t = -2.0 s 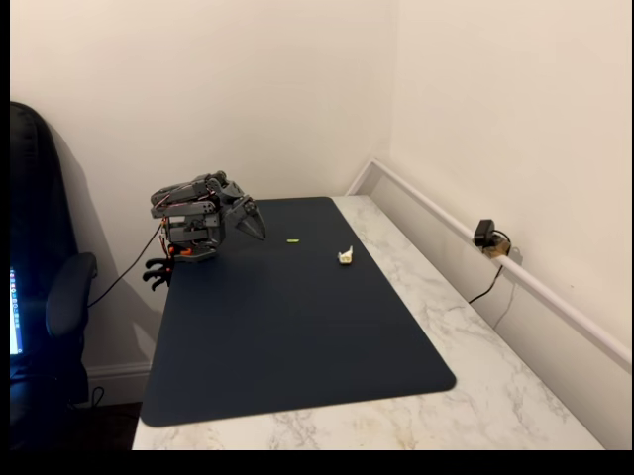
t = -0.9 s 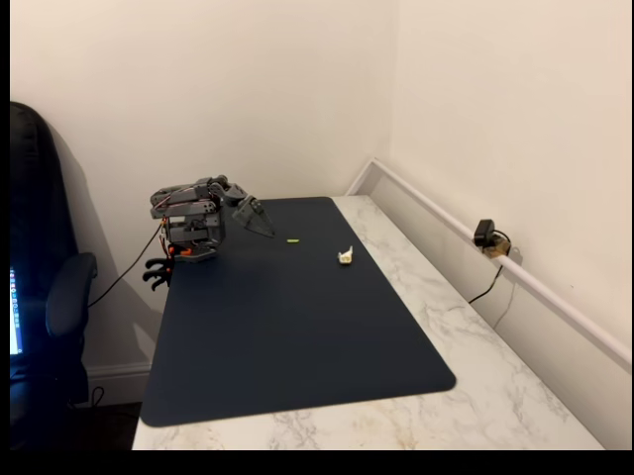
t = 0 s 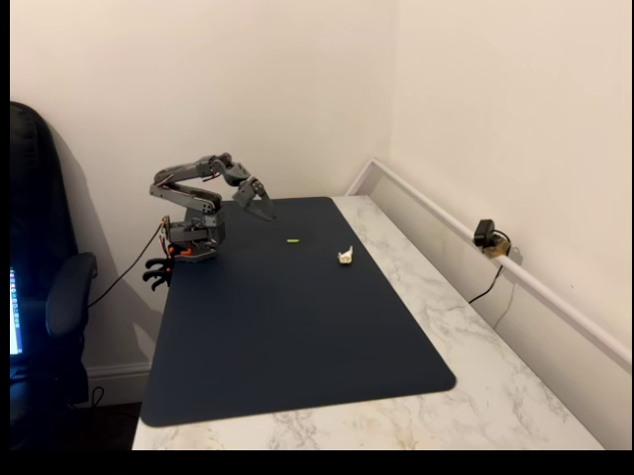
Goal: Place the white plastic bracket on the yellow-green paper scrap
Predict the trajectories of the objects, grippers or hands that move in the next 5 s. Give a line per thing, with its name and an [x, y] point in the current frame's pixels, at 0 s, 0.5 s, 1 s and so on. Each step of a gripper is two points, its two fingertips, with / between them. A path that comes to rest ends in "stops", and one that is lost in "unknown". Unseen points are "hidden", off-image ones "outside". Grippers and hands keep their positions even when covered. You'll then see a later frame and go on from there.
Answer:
white plastic bracket: [345, 256] [345, 256] [345, 256] [345, 256] [345, 255] [345, 254] [345, 254] [338, 255] [324, 258] [320, 237] [303, 225]
grey robot gripper: [272, 221]/[275, 218] [286, 208]/[297, 201] [305, 225]/[327, 212] [321, 250]/[351, 238] [329, 250]/[359, 237] [331, 251]/[361, 237] [332, 256]/[361, 243] [332, 260]/[346, 256] [321, 260]/[330, 259] [317, 239]/[327, 237] [301, 227]/[311, 223]

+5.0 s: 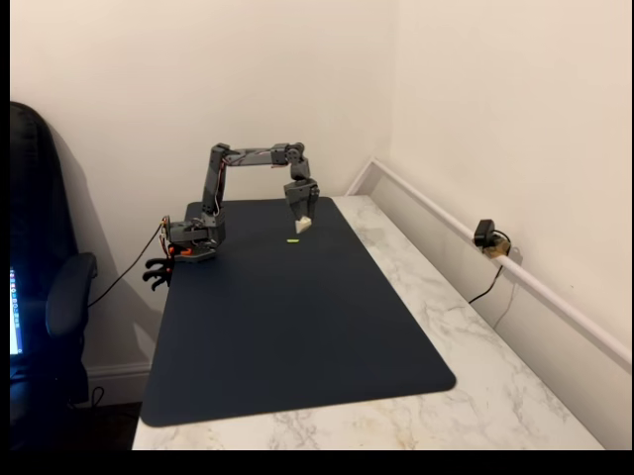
white plastic bracket: [303, 225] [295, 219] [292, 220] [290, 226] [290, 232] [296, 235] stops
grey robot gripper: [301, 227]/[311, 223] [292, 219]/[299, 215] [290, 221]/[295, 216] [287, 228]/[292, 222] [286, 234]/[292, 227] [289, 234]/[302, 225] [290, 221]/[303, 214] [292, 215]/[295, 213] [283, 233]/[286, 231] [271, 241]/[274, 240] [265, 244]/[267, 242]

